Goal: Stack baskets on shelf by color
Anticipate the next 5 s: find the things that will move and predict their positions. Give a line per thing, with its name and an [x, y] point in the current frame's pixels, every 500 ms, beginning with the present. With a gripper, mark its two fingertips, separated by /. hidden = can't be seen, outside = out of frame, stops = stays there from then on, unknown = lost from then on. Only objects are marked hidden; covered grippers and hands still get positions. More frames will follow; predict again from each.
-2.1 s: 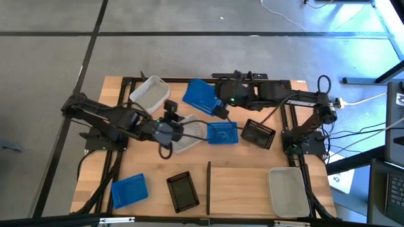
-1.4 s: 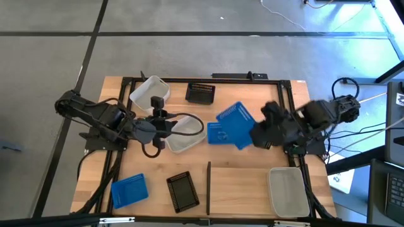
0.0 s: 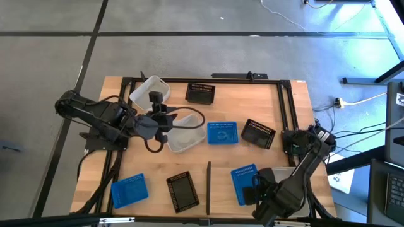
robot's left gripper: [178, 107]/[178, 113] [178, 106]/[179, 111] [178, 106]/[179, 111] [178, 107]/[179, 112] [177, 122]/[176, 127] [174, 121]/[174, 127] [174, 121]/[174, 127] [174, 121]/[174, 127] [174, 121]/[174, 127] [174, 121]/[174, 127] [161, 123]/[162, 128]
robot's right gripper: [261, 189]/[262, 189] [260, 189]/[262, 189] [251, 180]/[256, 178] [241, 166]/[242, 165] [234, 166]/[234, 166] [230, 172]/[230, 172] [225, 178]/[225, 178] [228, 182]/[228, 182] [232, 177]/[232, 177] [234, 170]/[234, 170] [234, 153]/[234, 153]

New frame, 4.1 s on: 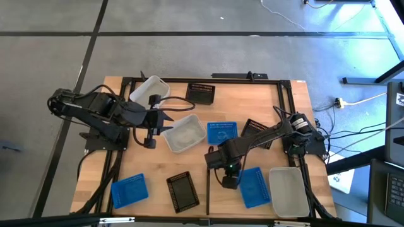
black perforated basket: [183, 192] [183, 192] [183, 192] [183, 192] [183, 192] [183, 192] [183, 191] [182, 189] [181, 186] [178, 187] [174, 176]
robot's left gripper: [174, 121]/[174, 127] [174, 121]/[173, 127] [160, 126]/[161, 130] [164, 143]/[165, 147] [175, 169]/[176, 174] [174, 173]/[176, 178] [175, 174]/[176, 179] [171, 173]/[173, 177] [173, 170]/[174, 174] [171, 173]/[171, 173] [165, 164]/[165, 164]
robot's right gripper: [234, 176]/[234, 176] [234, 168]/[234, 168] [235, 148]/[235, 148] [248, 122]/[248, 122] [255, 129]/[255, 129] stops

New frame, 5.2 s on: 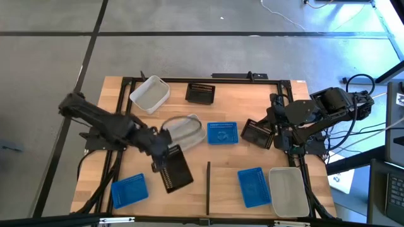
black perforated basket: [174, 169] [188, 150] [202, 132] [216, 113] [214, 111] [213, 110] [212, 109] [213, 110] [217, 116] [218, 116] [223, 119]
robot's left gripper: [168, 154]/[168, 154] [199, 140]/[199, 140] [211, 117]/[211, 117] [205, 100]/[205, 100] [204, 99]/[204, 99] [204, 99]/[204, 99] [205, 98]/[205, 98] [206, 99]/[207, 99] [208, 100]/[210, 102] [207, 113]/[208, 116] [189, 120]/[190, 123]
robot's right gripper: [255, 126]/[255, 126] [255, 123]/[255, 123] [249, 122]/[249, 121] [231, 124]/[233, 116] [224, 114]/[227, 106] [224, 108]/[224, 107] [224, 107]/[224, 107] [225, 108]/[225, 108] [224, 109]/[224, 109] [228, 108]/[228, 108] [235, 116]/[235, 116]

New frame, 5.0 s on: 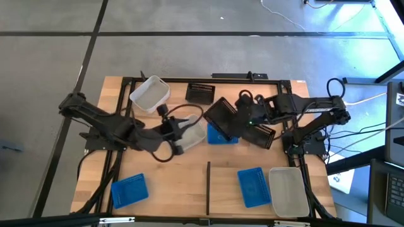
black perforated basket: [223, 119] [229, 149] [227, 177] [222, 183] stops
robot's left gripper: [189, 120]/[190, 123] [160, 121]/[160, 124] [154, 116]/[154, 120] [154, 116]/[154, 120] [154, 116]/[154, 120] [150, 117]/[151, 120] [149, 114]/[150, 117] [152, 112]/[154, 113] [164, 116]/[166, 117] [175, 119]/[176, 121] [176, 118]/[178, 121]
robot's right gripper: [235, 116]/[235, 116] [240, 152]/[240, 152] [239, 180]/[239, 180] [234, 187]/[234, 187] [230, 186]/[233, 186] [241, 176]/[244, 176] [234, 150]/[237, 149] [239, 119]/[241, 116] stops

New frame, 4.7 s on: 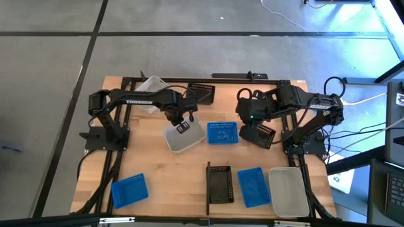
white plastic basket: [184, 133] [184, 133] [184, 133] [184, 133] [182, 131] [180, 126] [186, 119] [191, 111] [195, 107] [196, 109] [197, 113]
robot's left gripper: [175, 119]/[177, 121] [177, 120]/[179, 122] [179, 119]/[180, 121] [179, 121]/[181, 123] [179, 127]/[179, 127] [175, 112]/[175, 112] [185, 96]/[185, 96] [192, 95]/[192, 95] [193, 94]/[193, 94] [194, 96]/[194, 96] [195, 101]/[195, 101]
robot's right gripper: [242, 120]/[243, 117] [242, 120]/[243, 117] [242, 120]/[243, 117] [242, 120]/[243, 117] [242, 120]/[243, 117] [241, 117]/[243, 114] [233, 118]/[234, 115] [221, 125]/[223, 118] [209, 114]/[214, 108] [206, 113]/[212, 108] [212, 112]/[218, 107]

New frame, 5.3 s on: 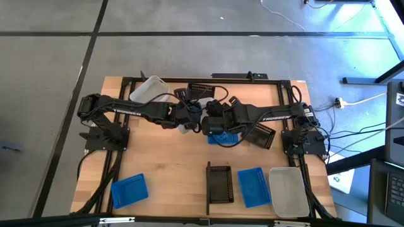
white plastic basket: [196, 115] [195, 120] [194, 123] [194, 127] [193, 126] [194, 127] [197, 127] [197, 126] [201, 128] [209, 131] [214, 129]
blue perforated basket: [222, 133] [222, 133] [222, 133] [222, 133] [222, 133] [222, 133] [222, 133] [222, 133] [229, 132] [239, 131] [240, 131]
black perforated basket: [258, 134] [258, 134] [258, 134] [258, 134] [258, 134] [258, 134] [258, 134] [258, 134] [261, 131] [267, 127] [268, 125]
robot's left gripper: [195, 102]/[195, 102] [196, 104]/[196, 105] [197, 104]/[197, 107] [195, 112]/[195, 115] [191, 114]/[192, 116] [189, 114]/[190, 116] [190, 116]/[191, 118] [185, 114]/[186, 116] [184, 110]/[185, 112] [183, 111]/[184, 113] [180, 108]/[182, 110]
robot's right gripper: [213, 113]/[218, 108] [215, 112]/[215, 112] [214, 112]/[214, 112] [216, 112]/[216, 112] [216, 109]/[216, 109] [211, 108]/[211, 108] [209, 107]/[209, 107] [208, 108]/[208, 108] [208, 107]/[208, 107] [209, 107]/[209, 107] [215, 108]/[215, 108]

